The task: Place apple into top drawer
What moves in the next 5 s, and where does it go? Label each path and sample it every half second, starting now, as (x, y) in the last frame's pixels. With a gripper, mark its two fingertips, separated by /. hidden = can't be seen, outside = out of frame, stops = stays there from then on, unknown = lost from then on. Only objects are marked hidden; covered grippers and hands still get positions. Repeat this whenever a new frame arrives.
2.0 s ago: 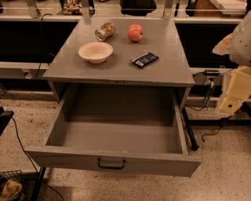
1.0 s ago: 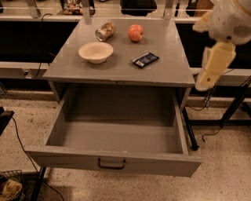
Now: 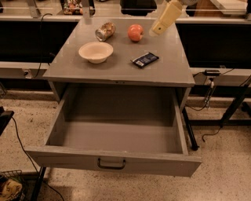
robot gripper with yellow fingers: (153, 34)/(152, 0) (158, 28)/(162, 0) (176, 32)/(184, 2) (200, 42)/(212, 4) (225, 52)/(240, 6) (205, 52)/(221, 10) (186, 52)/(202, 14) (177, 50)/(193, 15) (155, 47)/(176, 16) (139, 45)/(164, 17) (136, 46)/(162, 20)

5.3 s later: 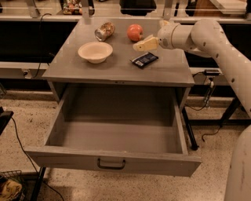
red apple: (135, 33) (135, 33) (135, 33) (135, 33) (135, 33) (135, 33) (133, 33) (131, 23) (126, 16) (140, 11) (147, 8)
robot gripper with yellow fingers: (134, 47)/(160, 22) (122, 44)/(150, 21) (113, 40)/(143, 18) (113, 39)/(144, 19) (118, 38)/(148, 20) (123, 35)/(141, 24) (123, 34)/(137, 25) (122, 26)/(134, 14) (117, 22)/(126, 5) (131, 14)/(138, 1) (137, 11)/(144, 0)

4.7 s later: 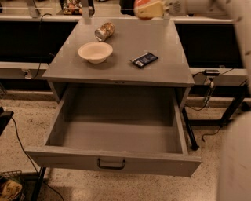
red apple: (145, 9) (148, 8) (145, 16) (141, 32) (141, 54) (141, 76) (134, 95) (130, 113) (127, 121) stops
robot gripper with yellow fingers: (135, 12)/(142, 0) (139, 11)/(145, 0) (135, 20)/(143, 5) (130, 38)/(140, 17) (131, 61)/(139, 40) (131, 84)/(139, 63) (126, 104)/(133, 82) (122, 122)/(129, 102) (120, 130)/(126, 110) (119, 133)/(124, 113) (120, 132)/(124, 112)

